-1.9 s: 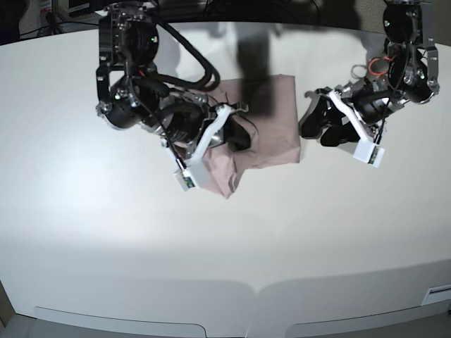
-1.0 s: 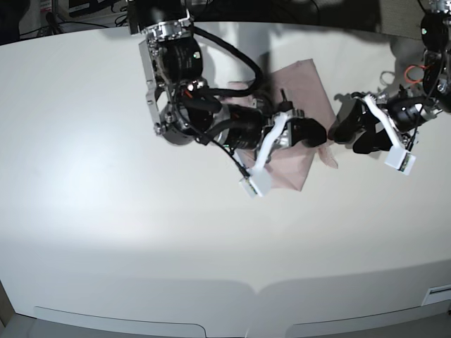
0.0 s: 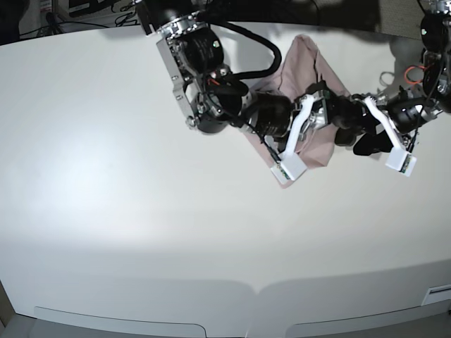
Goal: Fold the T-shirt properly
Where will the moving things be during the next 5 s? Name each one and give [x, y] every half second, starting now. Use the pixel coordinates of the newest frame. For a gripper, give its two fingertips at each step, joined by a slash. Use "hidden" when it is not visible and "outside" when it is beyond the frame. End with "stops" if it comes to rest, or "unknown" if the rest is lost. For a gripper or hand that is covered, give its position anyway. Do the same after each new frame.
pink T-shirt: [298, 111] [303, 111] [307, 110] [306, 109] [306, 108] [305, 108] [305, 108] [305, 108] [305, 108] [307, 109] [309, 112]
robot's left gripper: [348, 146]/[333, 135] [351, 145]/[336, 134] [431, 182]/[415, 178] [434, 182]/[417, 178] [434, 182]/[417, 177] [429, 165]/[413, 161] [401, 135]/[385, 125] [350, 111]/[333, 96] [338, 115]/[320, 101] [367, 127]/[365, 126] [396, 135]/[372, 125]
robot's right gripper: [369, 126]/[347, 147] [384, 105]/[371, 133] [375, 113]/[358, 141] [394, 88]/[380, 123] [419, 70]/[409, 110] [376, 145]/[359, 177] [258, 191]/[243, 205] [245, 196]/[230, 210] [245, 195]/[229, 208] [244, 193]/[229, 206] [247, 186]/[232, 199]

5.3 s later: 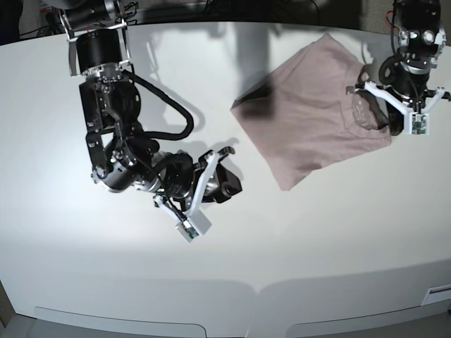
pink T-shirt: [311, 113] [311, 113] [306, 126] [284, 137] [283, 136] [288, 132] stops
robot's left gripper: [387, 133]/[386, 133] [334, 84]/[334, 84] [322, 73]/[322, 73] [325, 115]/[325, 115] [332, 148]/[331, 148] [329, 171]/[329, 171] [339, 191]/[339, 191] [388, 145]/[388, 145] [408, 51]/[408, 51] [405, 3]/[405, 3] outside
robot's right gripper: [249, 191]/[239, 200] [317, 184]/[316, 185] [305, 170]/[305, 170] [232, 165]/[231, 165] [227, 119]/[227, 119] [262, 94]/[262, 95] [261, 101]/[260, 102] [207, 136]/[207, 136] [176, 80]/[175, 81] outside outside

